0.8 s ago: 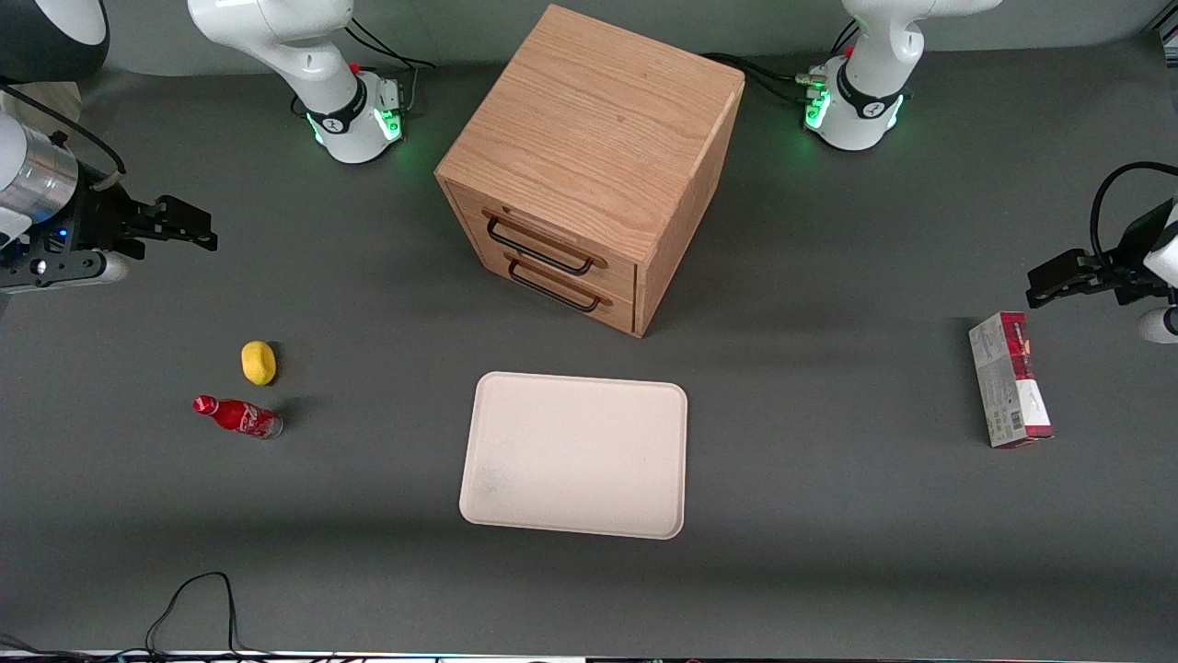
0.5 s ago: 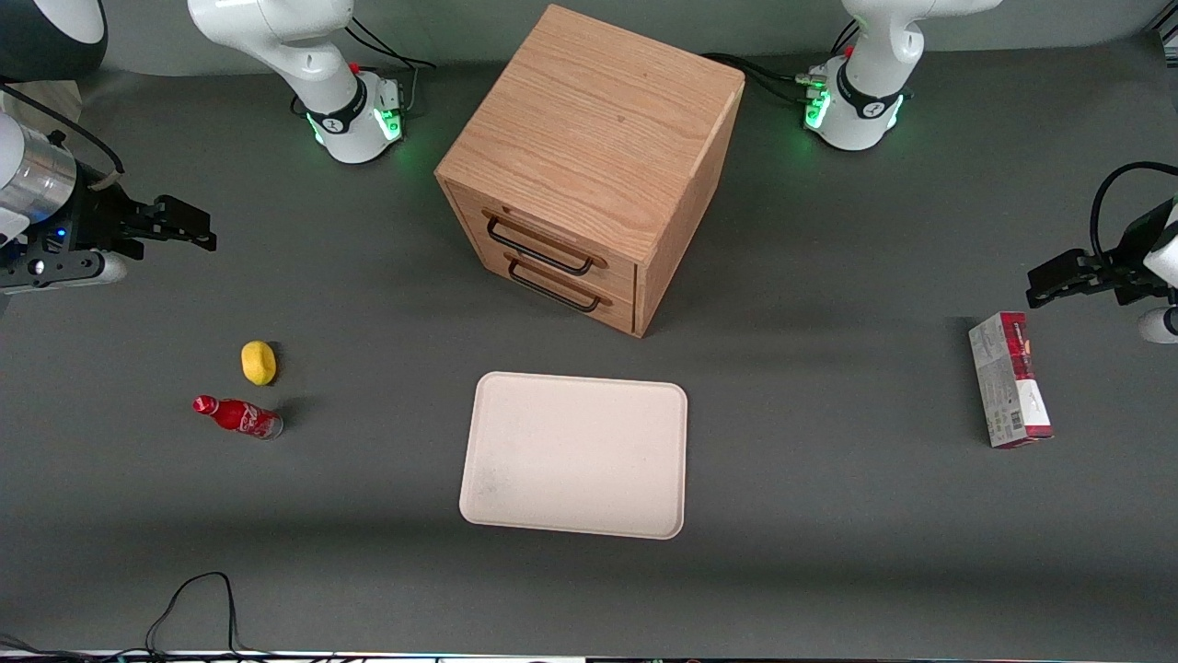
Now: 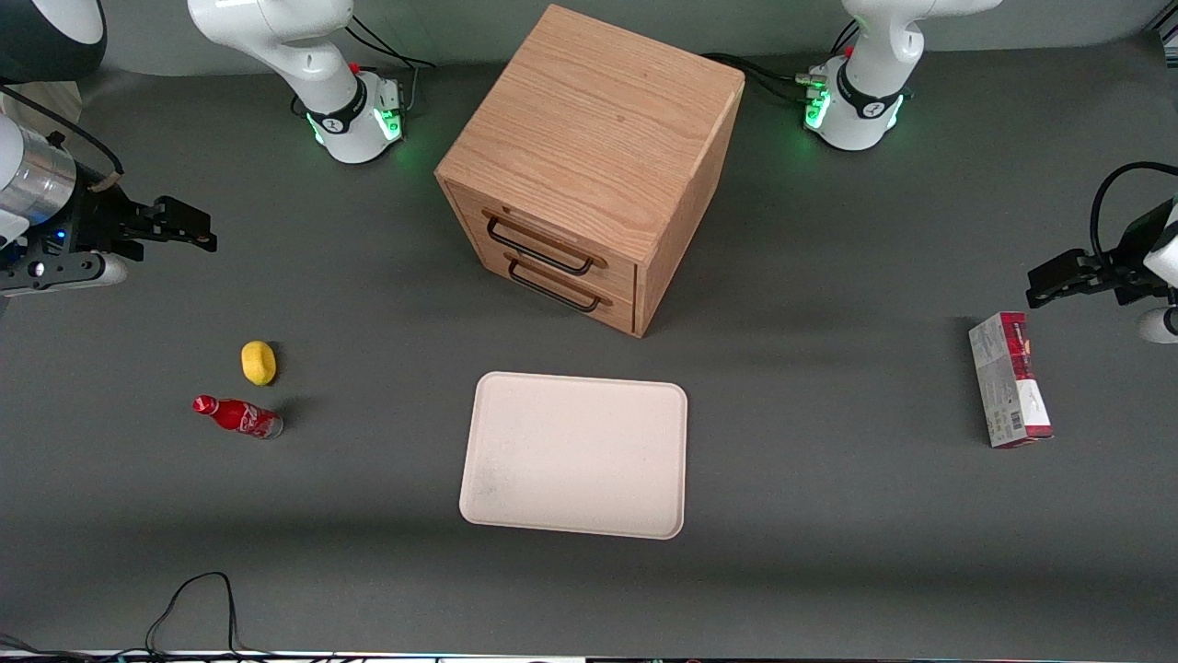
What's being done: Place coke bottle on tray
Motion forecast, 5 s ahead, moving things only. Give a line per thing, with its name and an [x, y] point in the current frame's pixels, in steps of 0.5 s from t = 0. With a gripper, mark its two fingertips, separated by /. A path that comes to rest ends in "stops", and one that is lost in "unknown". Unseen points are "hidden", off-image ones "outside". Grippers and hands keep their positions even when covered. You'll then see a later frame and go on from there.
red coke bottle: [241, 416] [241, 416] [241, 416] [241, 416] [241, 416] [241, 416] [241, 416] [241, 416] [241, 416] [241, 416] [215, 393]
gripper: [145, 254]/[212, 245] [127, 274]/[196, 267] [31, 348]/[100, 345] [21, 347]/[91, 341] [69, 373]/[133, 368] [154, 399]/[210, 393] [172, 401]/[226, 394] [174, 403]/[227, 395] [191, 402]/[220, 398] [198, 402]/[215, 399] [182, 384]/[200, 382]

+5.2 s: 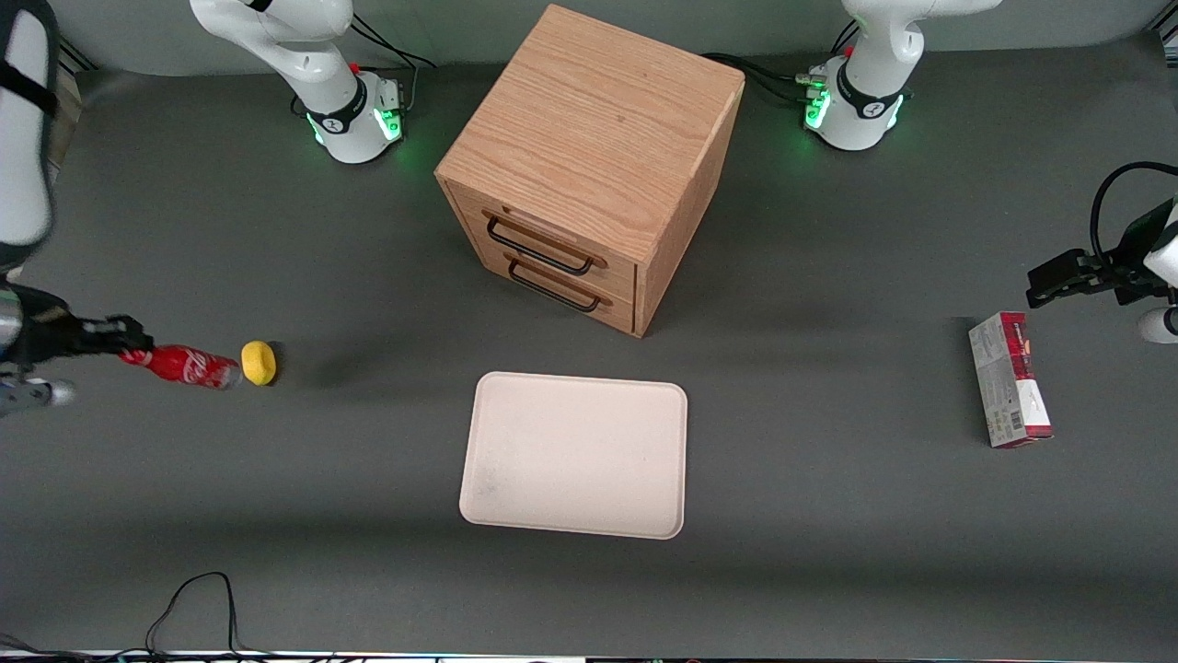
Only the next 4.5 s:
red coke bottle: [186, 367] [151, 317] [239, 358] [341, 413] [442, 468] [478, 489] stops
gripper: [134, 350]/[153, 347] [80, 293]/[102, 290] [199, 342]/[221, 343] [366, 429]/[383, 437] [446, 456]/[461, 466] [457, 462]/[472, 472] [453, 461]/[474, 476] [437, 453]/[484, 485] [414, 439]/[463, 469] [271, 386]/[334, 398]

